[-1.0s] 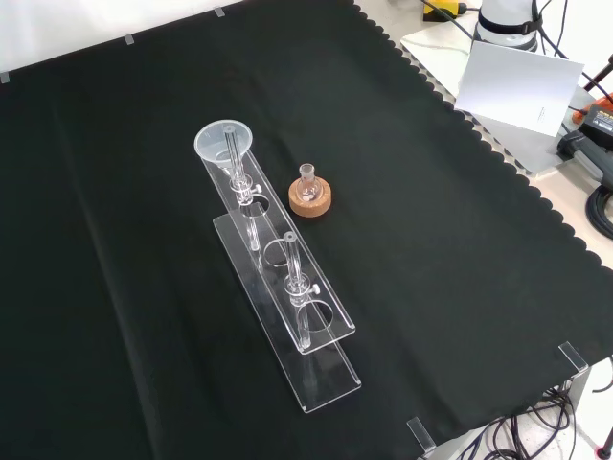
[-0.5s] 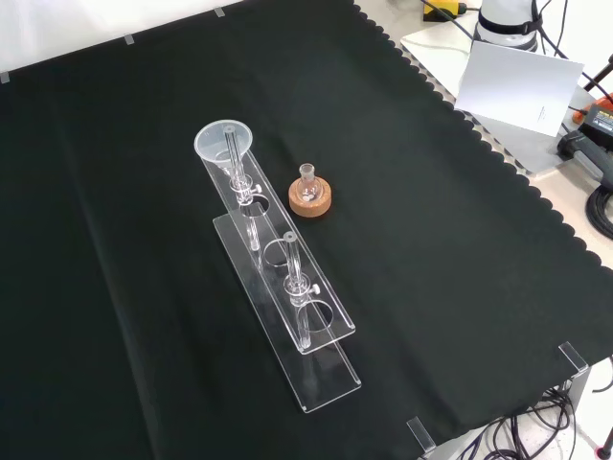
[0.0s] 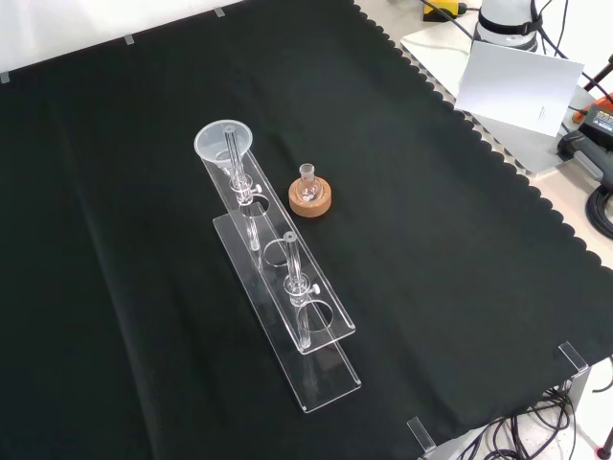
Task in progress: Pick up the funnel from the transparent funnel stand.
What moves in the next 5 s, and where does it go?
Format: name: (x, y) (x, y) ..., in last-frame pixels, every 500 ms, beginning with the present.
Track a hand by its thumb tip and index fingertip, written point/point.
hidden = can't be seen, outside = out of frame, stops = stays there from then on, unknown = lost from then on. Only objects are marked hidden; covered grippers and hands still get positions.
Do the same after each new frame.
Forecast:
five-fingered robot hand: outside outside outside outside (262, 107)/(184, 105) (267, 118)/(183, 119) (274, 134)/(181, 139) (273, 142)/(180, 150) (270, 149)/(181, 159) (264, 154)/(179, 165) (257, 152)/(180, 164)

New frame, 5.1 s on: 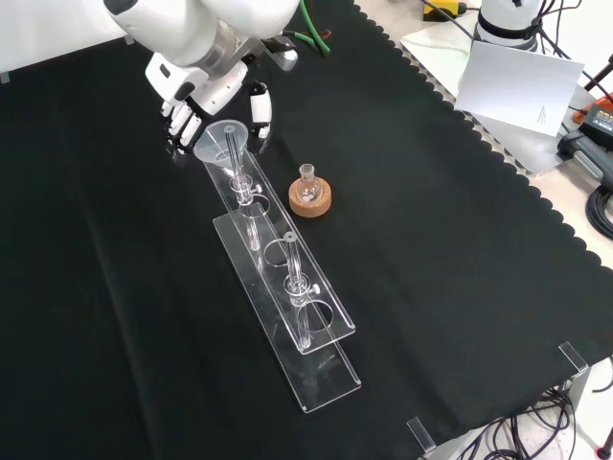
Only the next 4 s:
translucent plastic funnel: (223, 151) (224, 150) (225, 151) (225, 151) (226, 151) (233, 144) (242, 129) (249, 103) (261, 80)
five-fingered robot hand: (256, 150)/(180, 163) (255, 146)/(186, 157) (261, 141)/(188, 151) (268, 144)/(178, 158) (272, 147)/(184, 163) (275, 143)/(194, 154) (279, 133)/(203, 135) (288, 110)/(208, 108) (301, 89)/(219, 83)

